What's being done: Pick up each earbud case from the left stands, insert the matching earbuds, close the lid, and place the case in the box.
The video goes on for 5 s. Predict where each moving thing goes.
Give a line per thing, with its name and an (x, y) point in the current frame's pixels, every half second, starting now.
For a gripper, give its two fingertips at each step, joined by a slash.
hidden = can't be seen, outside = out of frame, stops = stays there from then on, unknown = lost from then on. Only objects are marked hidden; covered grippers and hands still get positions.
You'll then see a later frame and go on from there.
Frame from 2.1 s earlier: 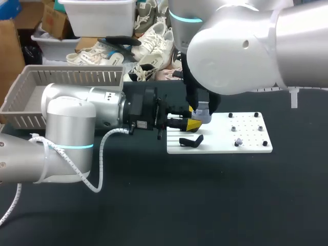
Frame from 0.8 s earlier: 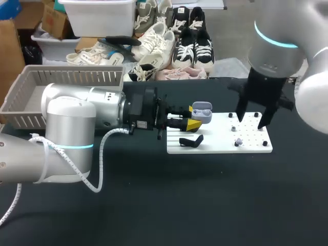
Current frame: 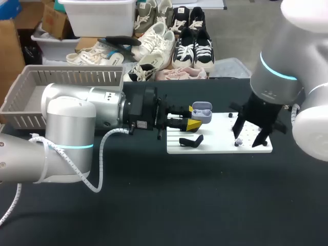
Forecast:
robot's right gripper: (239, 138)/(254, 145) (236, 135)/(249, 142) (235, 136)/(248, 142) (235, 136)/(247, 142) (235, 137)/(247, 143) (234, 139)/(246, 145) (235, 140)/(245, 145) (236, 142)/(244, 146) (237, 142)/(242, 144) stops

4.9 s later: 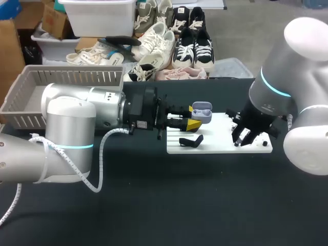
lavender earbud: (239, 140) (247, 136) (253, 123) (246, 113) (229, 106) (211, 101) (203, 102) (199, 104) (197, 105) stops
robot's right gripper: (237, 141)/(242, 143) (245, 137)/(249, 139) (257, 126)/(262, 128) (248, 115)/(254, 116) (221, 104)/(227, 104) (206, 102)/(212, 102) (205, 101)/(211, 101) (194, 103)/(200, 102) (194, 105)/(200, 104) (196, 105)/(201, 104) (193, 107)/(199, 107)

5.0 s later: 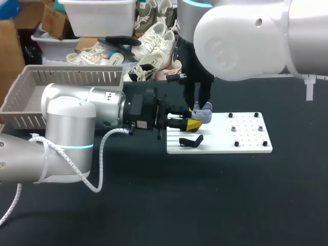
lavender earbud case: (202, 113) (202, 113) (202, 113) (202, 113) (202, 113) (202, 113) (202, 113) (202, 113) (202, 114) (202, 115) (190, 109)
robot's right gripper: (193, 107)/(199, 107) (194, 108)/(199, 107) (194, 109)/(199, 108) (195, 110)/(200, 109) (195, 111)/(200, 110) (192, 111)/(203, 109) (196, 98)/(219, 95) (204, 96)/(237, 94) (204, 102)/(238, 100) (208, 100)/(243, 100) (219, 90)/(254, 89)

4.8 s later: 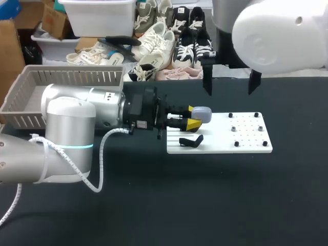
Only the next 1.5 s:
lavender earbud case: (201, 115) (174, 100) (146, 87) (117, 76)
robot's left gripper: (200, 115)/(200, 122) (179, 102)/(179, 109) (138, 84)/(140, 90) (110, 74)/(114, 80)
robot's right gripper: (213, 93)/(249, 91) (229, 95)/(262, 93) stops

